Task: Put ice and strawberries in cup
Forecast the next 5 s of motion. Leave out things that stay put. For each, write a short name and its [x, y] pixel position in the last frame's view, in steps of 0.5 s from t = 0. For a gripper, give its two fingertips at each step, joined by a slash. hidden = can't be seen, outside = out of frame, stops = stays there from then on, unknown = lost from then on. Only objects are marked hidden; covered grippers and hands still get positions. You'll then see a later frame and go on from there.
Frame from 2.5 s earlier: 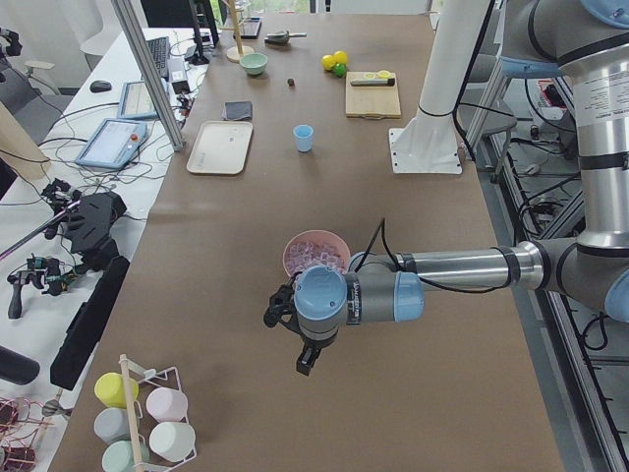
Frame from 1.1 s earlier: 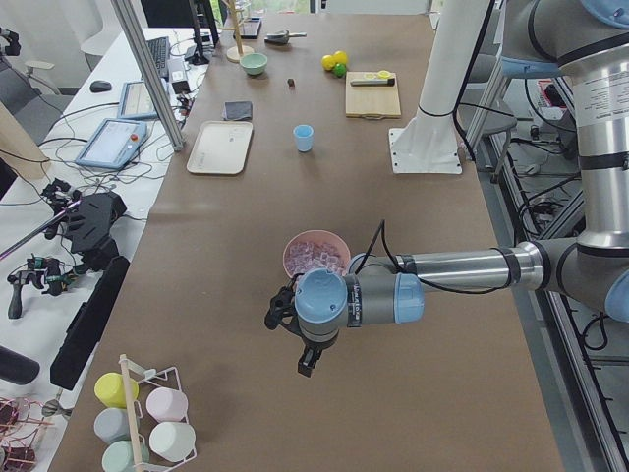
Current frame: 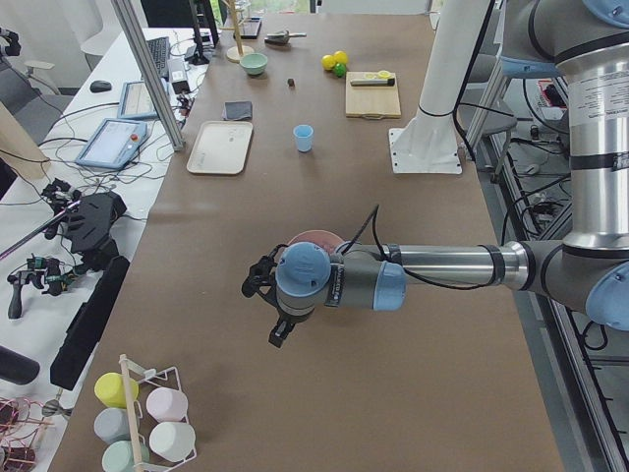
robot's left gripper: [281, 335]/[302, 303] [266, 307]/[286, 277] [275, 289]/[288, 260] [283, 269]/[294, 243] [300, 266]/[312, 243] [308, 273]/[320, 251] [308, 276]/[320, 254] [310, 277]/[323, 255] [310, 279]/[323, 258] stops

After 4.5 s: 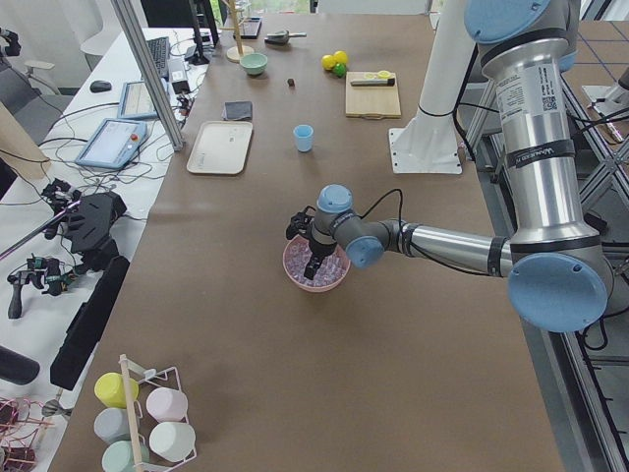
clear ice cube: [309, 276] [309, 274] [310, 271] [310, 266] [309, 263] [301, 246] [289, 222] [290, 193] [295, 162] [300, 131] hidden
robot's left gripper: [310, 279]/[321, 258] [311, 276]/[319, 261] [312, 273]/[317, 264] [314, 269]/[318, 263] [314, 264]/[318, 258] [309, 255]/[313, 248] [297, 224]/[301, 216] [284, 176]/[286, 168] [289, 143]/[289, 136] [300, 126]/[300, 120] [304, 126]/[304, 121]

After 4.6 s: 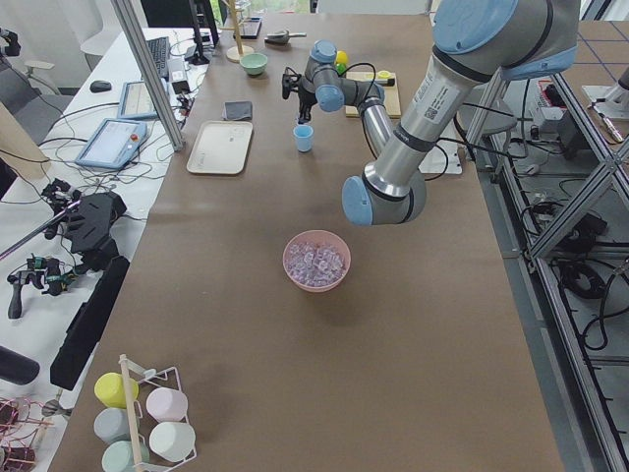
robot's left gripper: [301, 125]/[301, 119] [306, 128]/[306, 122] [308, 128]/[308, 123] [308, 130]/[308, 120] [309, 138]/[311, 120] [305, 153]/[309, 135] [288, 184]/[298, 165] [280, 231]/[296, 212] [291, 262]/[306, 241] [304, 272]/[317, 250] [313, 269]/[324, 248]

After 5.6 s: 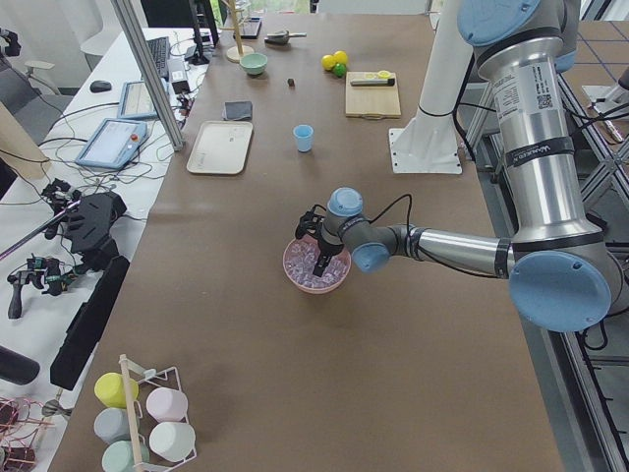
clear ice cube: [317, 274] [319, 267] [319, 260] [315, 245] [308, 203] [300, 161] [298, 140] [298, 125] hidden hidden hidden
robot's left gripper: [318, 275]/[328, 256] [320, 269]/[326, 257] [322, 258]/[325, 253] [315, 247]/[318, 241] [291, 199]/[293, 193] [293, 155]/[294, 149] [300, 128]/[300, 123] [294, 124]/[294, 119] [295, 127]/[295, 122] [299, 129]/[298, 122] [297, 144]/[300, 124]

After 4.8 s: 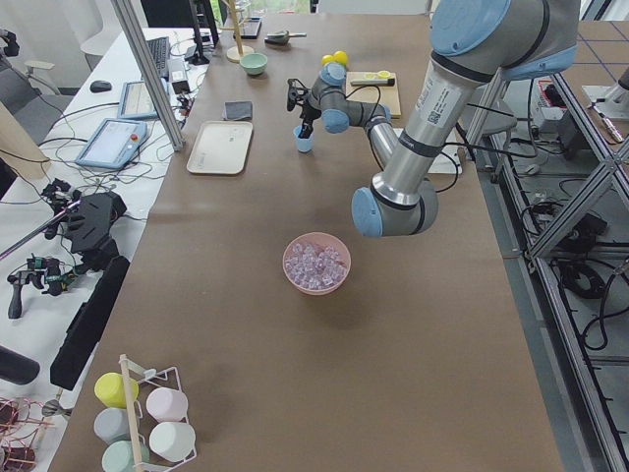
red strawberry: [291, 83] [291, 83] [291, 83] [291, 83] [291, 83] [291, 83] [291, 83] [290, 82] [288, 82] [293, 93] [298, 106]
robot's left gripper: [300, 137]/[301, 121] [284, 159]/[290, 139] [257, 221]/[273, 199] [253, 298]/[275, 271] [261, 325]/[283, 295] [262, 325]/[284, 295] stops
robot's right gripper: [313, 12]/[312, 4] [302, 17]/[303, 9] [290, 37]/[292, 29] [281, 57]/[283, 48] [278, 75]/[280, 65] [284, 84]/[286, 74] [288, 87]/[290, 77] [289, 87]/[290, 81] [288, 86]/[289, 82] [282, 86]/[283, 83] [287, 105]/[289, 101]

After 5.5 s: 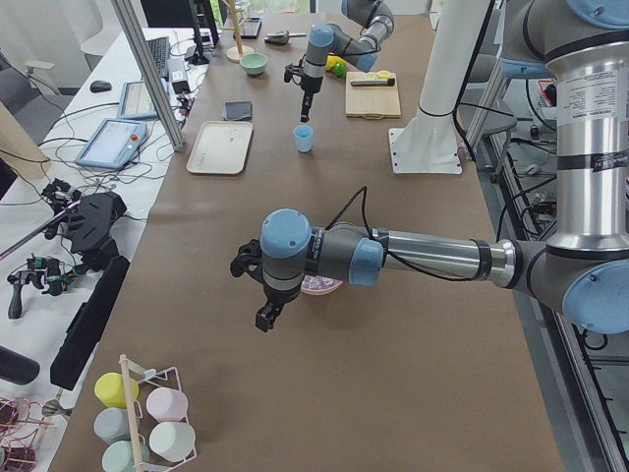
robot's left gripper: [269, 325]/[291, 296] [270, 326]/[292, 296] [270, 326]/[292, 297] [280, 338]/[298, 306] [294, 349]/[309, 316] [298, 353]/[313, 319] [300, 355]/[315, 321] [302, 356]/[316, 321] stops
robot's right gripper: [303, 123]/[304, 119] [305, 130]/[306, 126] [302, 131]/[305, 120] [296, 123]/[300, 112] [293, 92]/[297, 83] [288, 52]/[288, 42] [307, 17]/[303, 8] [320, 0]/outside outside stops

